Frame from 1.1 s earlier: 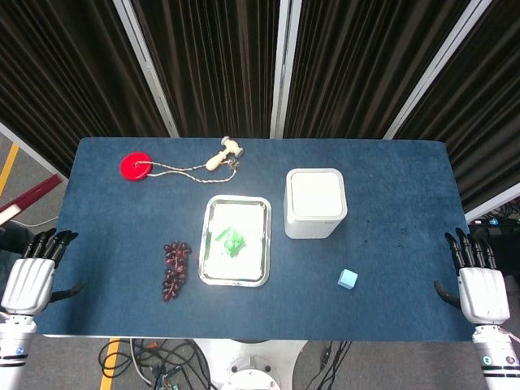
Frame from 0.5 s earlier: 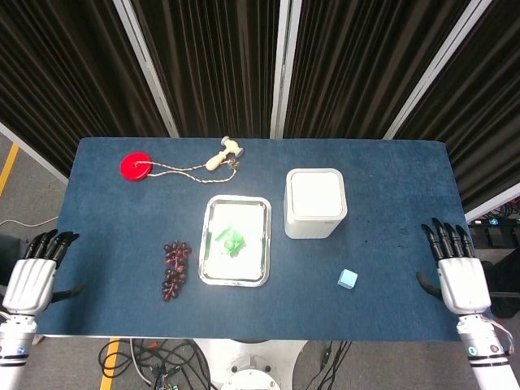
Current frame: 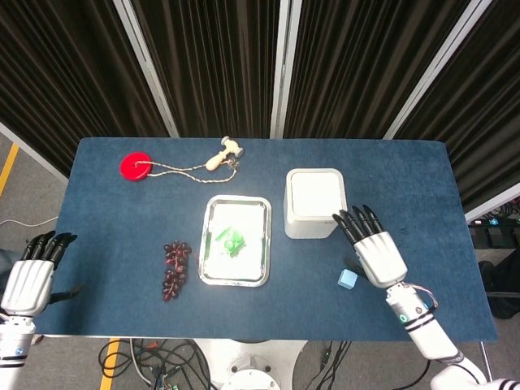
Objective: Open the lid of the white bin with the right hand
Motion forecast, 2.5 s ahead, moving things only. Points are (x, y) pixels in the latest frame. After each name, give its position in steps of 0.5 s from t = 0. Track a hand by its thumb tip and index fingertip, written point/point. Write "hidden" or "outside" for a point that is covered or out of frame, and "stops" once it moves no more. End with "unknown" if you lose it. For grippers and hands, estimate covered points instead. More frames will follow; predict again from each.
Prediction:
light blue cube: (348, 279) (348, 279) (348, 279) (348, 279) (348, 277) (348, 268)
right robot hand: (345, 259)/(333, 215) (332, 257)/(318, 214) (338, 258)/(326, 215) (365, 290)/(349, 248) (355, 295)/(337, 259) (349, 278)/(340, 257)

